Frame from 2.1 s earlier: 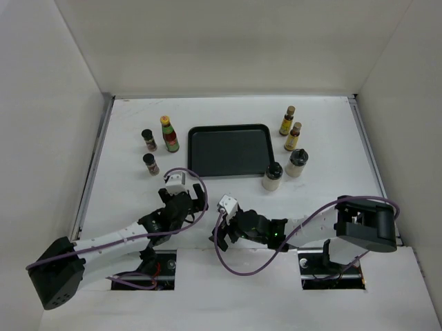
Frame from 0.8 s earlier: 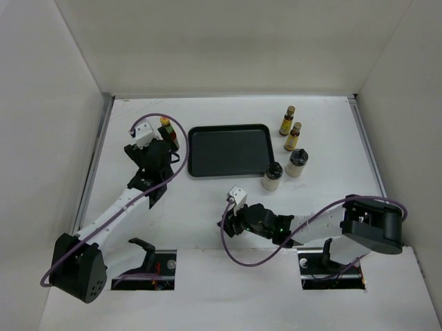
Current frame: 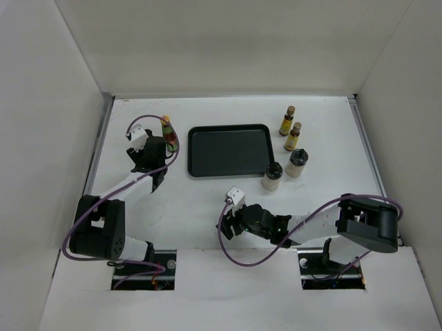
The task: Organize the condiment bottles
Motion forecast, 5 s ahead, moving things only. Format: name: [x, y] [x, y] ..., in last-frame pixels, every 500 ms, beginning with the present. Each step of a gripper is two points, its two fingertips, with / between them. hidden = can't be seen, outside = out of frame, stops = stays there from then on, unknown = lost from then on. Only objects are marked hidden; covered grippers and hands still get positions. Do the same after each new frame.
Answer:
robot's left gripper: [142, 157]/[152, 151] [153, 150]/[161, 146] [198, 116]/[207, 114] [195, 118]/[203, 116] [192, 121]/[210, 117] [171, 105]/[191, 98] [132, 137]/[144, 125] [135, 133]/[146, 120] [141, 142]/[150, 130] [141, 139]/[148, 131] [137, 150]/[145, 141]
robot's right gripper: [216, 225]/[227, 213] [217, 220]/[229, 208] [218, 217]/[229, 207] [220, 217]/[231, 207] [221, 215]/[233, 204] [221, 214]/[233, 204] [222, 212]/[235, 203] stops

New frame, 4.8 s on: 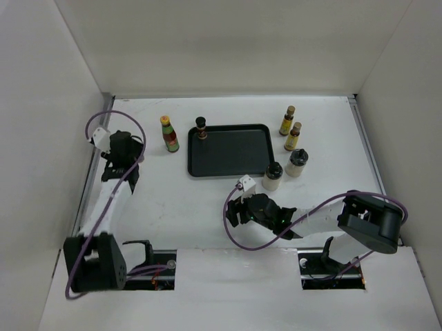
robot's left gripper: [129, 153]/[136, 144] [196, 130]/[206, 126] [215, 118]/[225, 115] [212, 117]/[222, 114] [209, 123]/[219, 120] [209, 124]/[220, 120] [212, 125]/[226, 122] [200, 113]/[215, 108] [151, 124]/[165, 115] [157, 117]/[171, 110] [160, 121]/[173, 114]
robot's right gripper: [224, 213]/[237, 203] [224, 213]/[230, 209] [220, 219]/[227, 212] [220, 219]/[228, 210] stops

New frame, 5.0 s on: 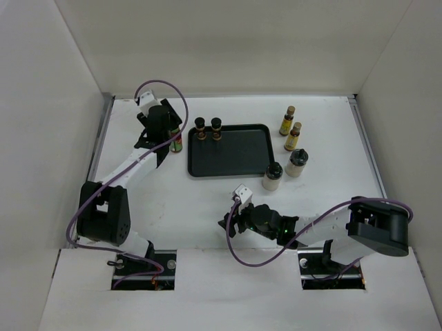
red sauce bottle with yellow cap: [174, 136] [174, 134] [175, 134] [175, 134] [196, 143] [201, 147] stops
robot's left gripper: [160, 121]/[173, 114] [157, 124]/[173, 116] [163, 121]/[175, 116] [165, 122]/[172, 120] [189, 120]/[197, 119] [195, 133]/[203, 132] [192, 135]/[209, 134] [167, 131]/[194, 125] [140, 176]/[160, 162] [148, 179]/[167, 165] [152, 178]/[171, 165]
robot's right gripper: [218, 222]/[231, 208] [218, 221]/[231, 208] [219, 222]/[231, 208] [218, 222]/[231, 208] [219, 220]/[232, 207] [219, 219]/[232, 207] [219, 219]/[232, 207] [223, 216]/[226, 213] [235, 176]/[253, 170] [271, 174]/[294, 175] [263, 171]/[284, 171]

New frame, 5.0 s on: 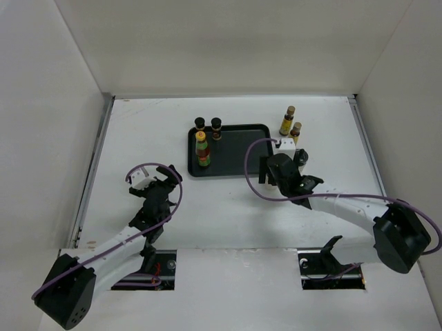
white shaker with black lid: [272, 177] [251, 159] [226, 158] [219, 159] stops
white shaker with black lid: [296, 163] [296, 163] [296, 163] [296, 163] hidden [296, 163] [295, 161] [255, 151] [237, 158] stops
robot's right gripper: [263, 171]/[284, 171] [255, 155]/[271, 153] [219, 153]/[234, 149] [209, 153]/[227, 148] [245, 144]/[269, 141] [290, 146]/[313, 151] [291, 153]/[308, 157] [249, 144]/[266, 143] [230, 153]/[246, 151] [230, 149]/[252, 147] [289, 119]/[307, 123]

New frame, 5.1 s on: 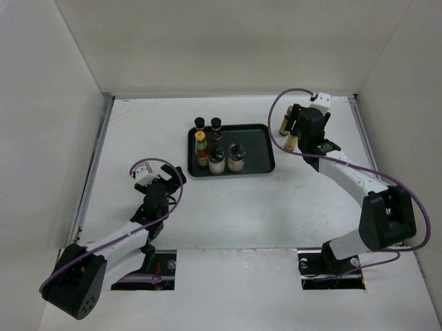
yellow-label bottle with tan cap: [293, 137] [292, 137] [281, 141] [252, 150] [250, 154] stops
yellow-label bottle with tan cap: [287, 121] [287, 121] [287, 121] [287, 121] [287, 121] [287, 121] [287, 121] [286, 122] [275, 131] [268, 144] [264, 154]
robot's right gripper: [293, 119]/[311, 124] [294, 122]/[302, 124] [284, 123]/[292, 123] [251, 136]/[258, 135] [243, 143]/[258, 141] [258, 126]/[279, 127] [285, 103]/[305, 107] [289, 110]/[296, 111] [279, 115]/[288, 116] [268, 139]/[275, 139] [258, 142]/[274, 142]

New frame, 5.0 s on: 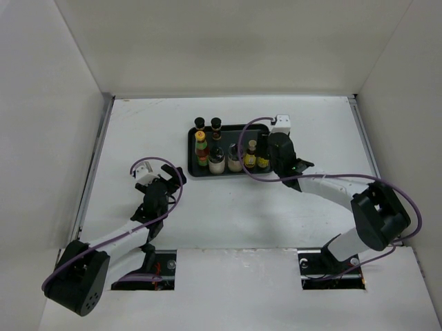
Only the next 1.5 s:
robot's left gripper: [161, 179]/[179, 167] [160, 179]/[179, 167] [155, 180]/[174, 167] [152, 182]/[171, 168]
robot's right gripper: [258, 142]/[273, 142] [273, 136]/[296, 141] [298, 157]/[314, 171] [296, 154]/[311, 168]

